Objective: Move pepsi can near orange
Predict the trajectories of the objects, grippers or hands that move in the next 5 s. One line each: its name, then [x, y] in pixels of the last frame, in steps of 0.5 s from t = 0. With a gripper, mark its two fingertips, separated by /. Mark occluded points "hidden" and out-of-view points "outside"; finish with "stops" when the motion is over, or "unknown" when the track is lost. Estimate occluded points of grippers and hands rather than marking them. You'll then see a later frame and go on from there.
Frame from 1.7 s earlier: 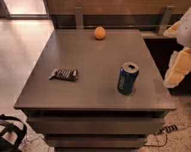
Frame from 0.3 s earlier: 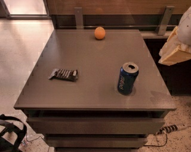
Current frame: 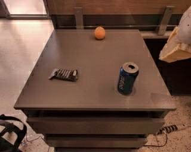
robot gripper: [160, 59]/[161, 55] [163, 73]/[163, 41] [165, 80]/[165, 31] [166, 83]/[165, 28] [165, 83]/[165, 33] [164, 84]/[165, 37] [163, 85]/[164, 41] [158, 87]/[160, 45] [154, 90]/[158, 50] [149, 92]/[154, 54] [144, 93]/[148, 57]

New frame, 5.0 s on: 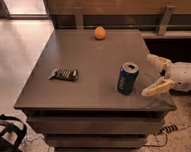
blue pepsi can: [127, 79] [127, 79] [128, 79] [127, 78] [127, 77] [126, 72] [125, 66] [125, 57] [128, 40] [126, 31] [125, 26]
robot gripper: [144, 93]/[148, 57] [137, 94]/[142, 58] [129, 91]/[133, 59] [121, 86]/[125, 61] [119, 80]/[121, 64] [118, 73]/[121, 59] [117, 67]/[121, 54] [118, 57]/[121, 45] [121, 40]/[124, 28] [119, 30]/[122, 21] [118, 25]/[121, 17]

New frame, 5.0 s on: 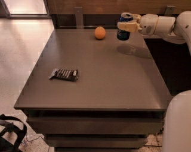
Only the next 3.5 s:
blue pepsi can: [125, 26] [123, 27] [121, 28] [118, 30] [118, 32] [117, 33] [116, 33] [115, 33]
robot gripper: [118, 25]/[121, 17] [116, 25]/[119, 18] [114, 26]/[117, 19] [112, 28]/[115, 22] [111, 30]/[114, 23] [111, 31]/[114, 25] [110, 31]/[113, 24] [108, 31]/[112, 24]

